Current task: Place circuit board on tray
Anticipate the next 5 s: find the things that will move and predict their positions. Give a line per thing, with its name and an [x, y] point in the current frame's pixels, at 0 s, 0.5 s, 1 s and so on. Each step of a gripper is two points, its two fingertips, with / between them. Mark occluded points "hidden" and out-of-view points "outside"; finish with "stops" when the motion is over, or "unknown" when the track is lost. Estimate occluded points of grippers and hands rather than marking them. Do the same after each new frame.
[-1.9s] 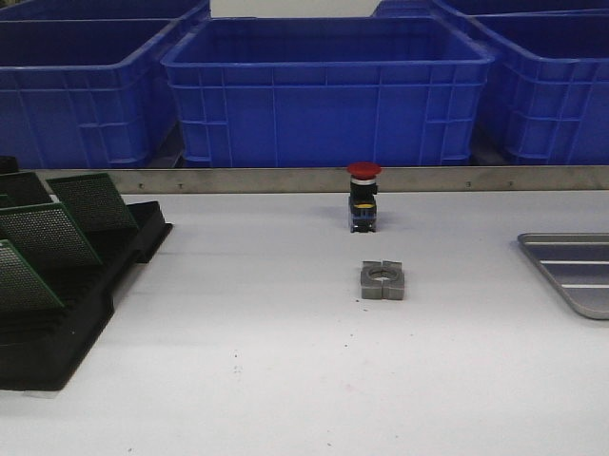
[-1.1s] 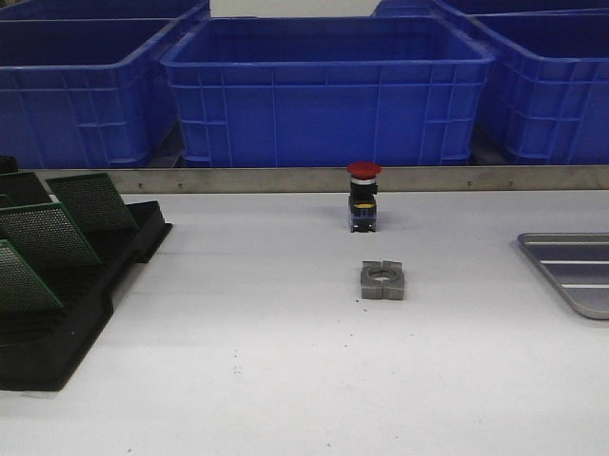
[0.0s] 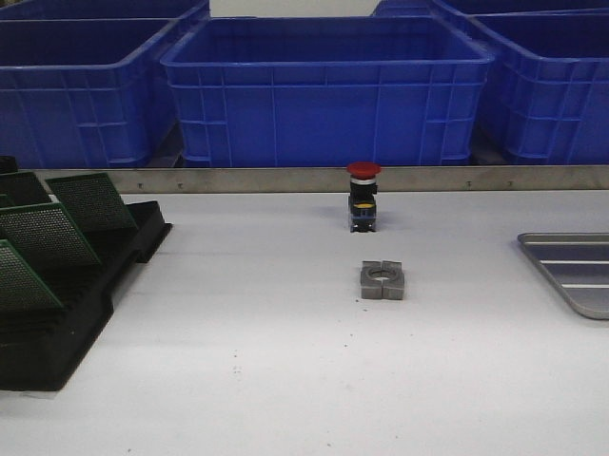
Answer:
robot's left gripper: outside outside outside outside outside [214, 37]/[214, 36] [351, 138]/[351, 137] [355, 126]/[355, 125] stops
robot's right gripper: outside outside outside outside outside outside outside outside outside [514, 120]/[523, 141] [405, 137]/[412, 160]

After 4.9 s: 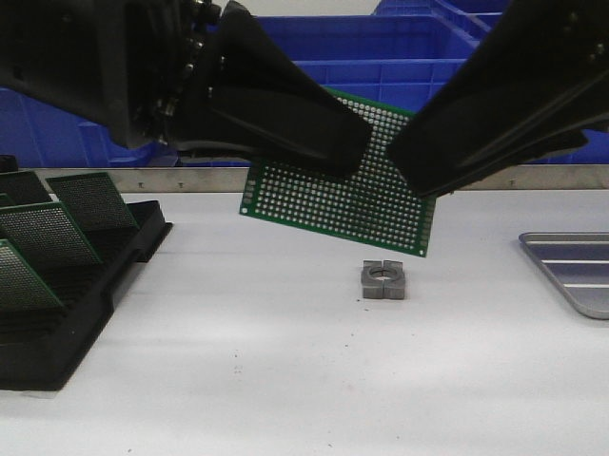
green perforated circuit board: [344, 165] [340, 170] [340, 173] [414, 236] [546, 196] [592, 216] [606, 249] [607, 269] stops
green perforated circuit board: [6, 277] [6, 277] [6, 277] [6, 277] [6, 277] [6, 277] [6, 277] [6, 277] [6, 277] [7, 275] [18, 255]
robot's left gripper: [355, 126]/[355, 125] [356, 128]/[357, 127] [341, 136]/[373, 106] [341, 135]/[374, 105] [341, 136]/[374, 106] [341, 136]/[373, 106] [341, 135]/[374, 105] [189, 160]/[201, 164] [17, 212]/outside [16, 236]/outside [9, 247]/[9, 248]
robot's right gripper: [418, 130]/[425, 157] [408, 162]/[409, 166] [407, 160]/[407, 161] [469, 232]/[469, 233] [592, 185]/[592, 186] outside outside outside outside outside outside

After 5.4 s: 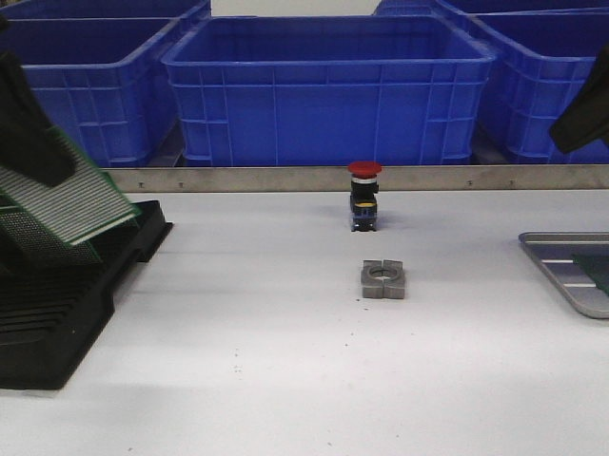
green perforated circuit board: [59, 186] [187, 132] [222, 131] [220, 134] [220, 148] [299, 174] [475, 175] [607, 153] [601, 238] [599, 259] [599, 259]
robot's left gripper: [65, 156]/[65, 157] [193, 87]/[193, 88] [221, 85]/[221, 85] [222, 86]/[222, 86] [216, 81]/[223, 85] [211, 76]/[226, 83] [211, 76]/[226, 83] [211, 76]/[226, 83] [211, 76]/[226, 83] [212, 81]/[212, 81] outside
robot's right gripper: [572, 128]/outside [437, 163]/[453, 152] [291, 186]/[309, 161] [262, 157]/[271, 154] [256, 153]/[257, 153] [313, 224]/[314, 224] [510, 184]/[511, 185] outside outside outside outside

